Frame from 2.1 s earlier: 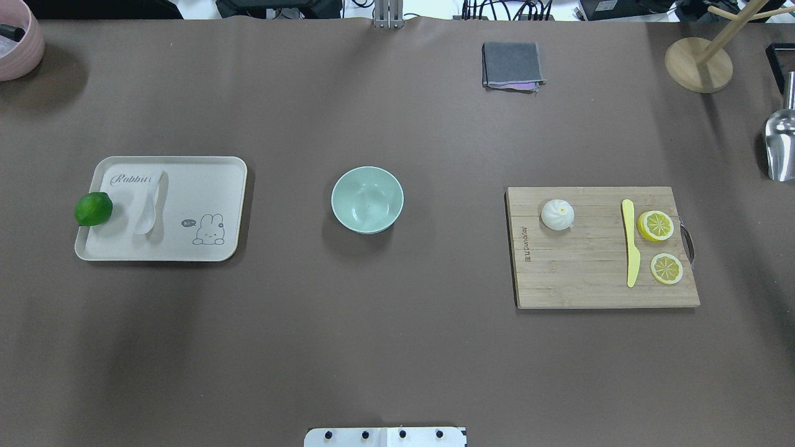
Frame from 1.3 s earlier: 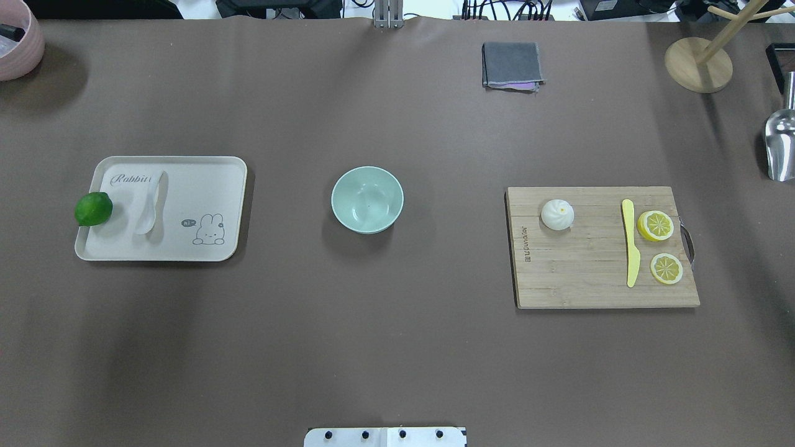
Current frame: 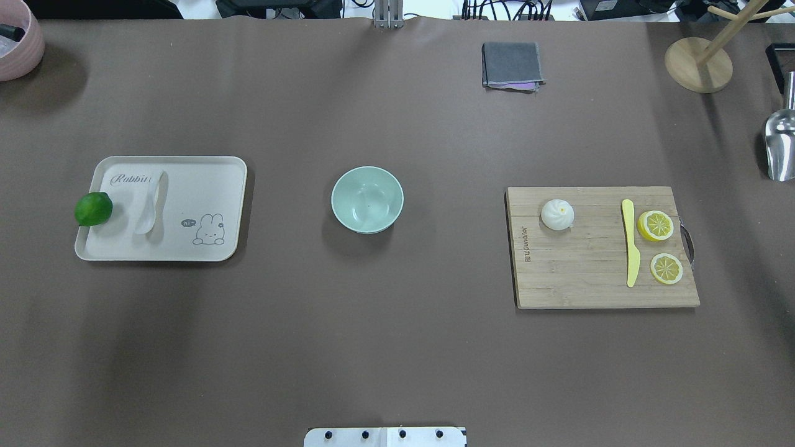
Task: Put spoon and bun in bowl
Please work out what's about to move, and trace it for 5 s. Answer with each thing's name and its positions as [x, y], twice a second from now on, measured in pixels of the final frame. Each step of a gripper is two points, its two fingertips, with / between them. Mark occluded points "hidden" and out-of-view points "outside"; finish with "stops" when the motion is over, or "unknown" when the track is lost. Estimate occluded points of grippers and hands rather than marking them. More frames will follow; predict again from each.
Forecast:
robot's left gripper: outside outside outside outside outside outside outside/[39, 120] [91, 140]/[137, 139] [128, 162]/[172, 162] [139, 181]/[180, 182] [151, 184]/[178, 185]
robot's right gripper: outside outside outside outside outside [756, 73]/outside [681, 104]/[722, 112] [635, 116]/[676, 128] [599, 123]/[642, 136] [587, 127]/[630, 140] [586, 127]/[629, 139]

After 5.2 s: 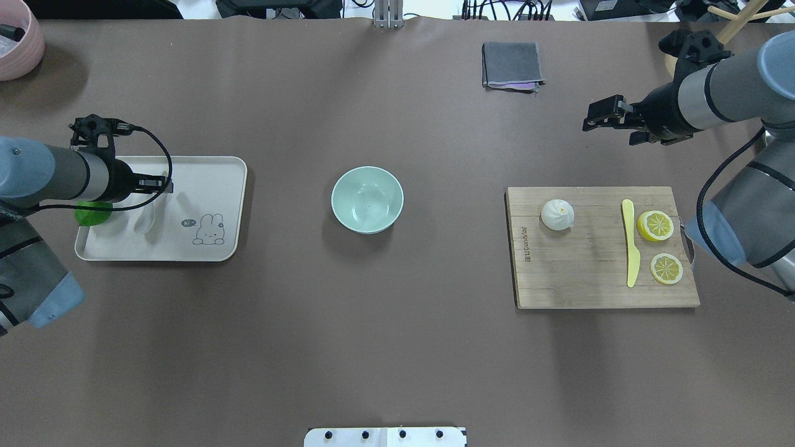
white ceramic spoon: [149, 206] [149, 206] [144, 205] [149, 191] [174, 170] [200, 154] [238, 156] [276, 158] [320, 164] [370, 178] [369, 187]
white steamed bun: [558, 215] [558, 215] [558, 215] [558, 215] [558, 215] [558, 215] [555, 197] [552, 178] [545, 159] [530, 144] [524, 143]
robot's left gripper: [154, 186]/[175, 187] [152, 186]/[174, 187] [153, 188]/[163, 189] [156, 175]/[164, 175] [181, 152]/[190, 152] [206, 135]/[214, 135] [213, 132]/[222, 132] [236, 125]/[245, 124] [322, 145]/[331, 143] [366, 160]/[375, 158] [362, 160]/[371, 158]
robot's right gripper: [586, 126]/[629, 139] [586, 127]/[629, 139] [586, 127]/[630, 140] [586, 129]/[629, 142] [557, 172]/[600, 180] [549, 210]/[593, 215] [552, 221]/[575, 223] [556, 203]/[566, 204] [544, 161]/[552, 162] [533, 148]/[538, 149] [527, 147]/[533, 148]

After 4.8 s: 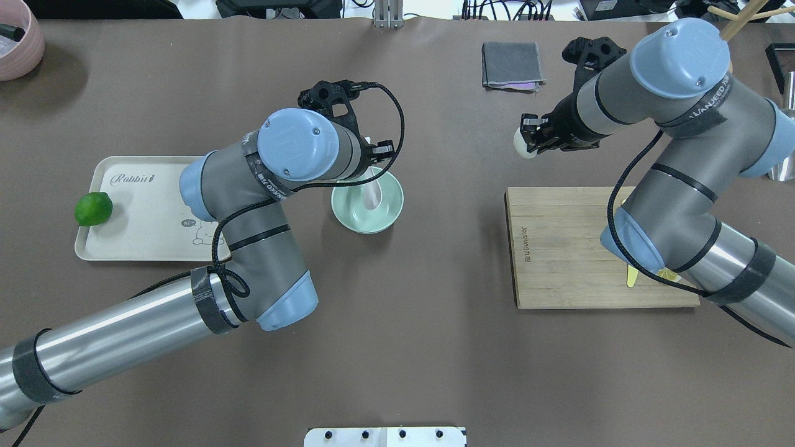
white steamed bun: [528, 143] [519, 143] [458, 141] [416, 152] [400, 175] [385, 199] [378, 208] stops
robot's left gripper: [365, 160]/[374, 158] [353, 159]/[372, 154] [318, 136]/[363, 128] [172, 67]/[221, 75] [108, 35]/[159, 45] [104, 35]/[156, 45] [102, 40]/[152, 48] [65, 77]/[110, 85] outside/[21, 90] outside outside
robot's right gripper: [530, 147]/[536, 148] [522, 147]/[528, 148] [472, 140]/[477, 141] [396, 164]/[401, 165] [367, 201]/[373, 202] [355, 190]/[389, 195] [414, 133]/[467, 131] [533, 104]/[585, 90] [635, 95]/[684, 84] outside outside

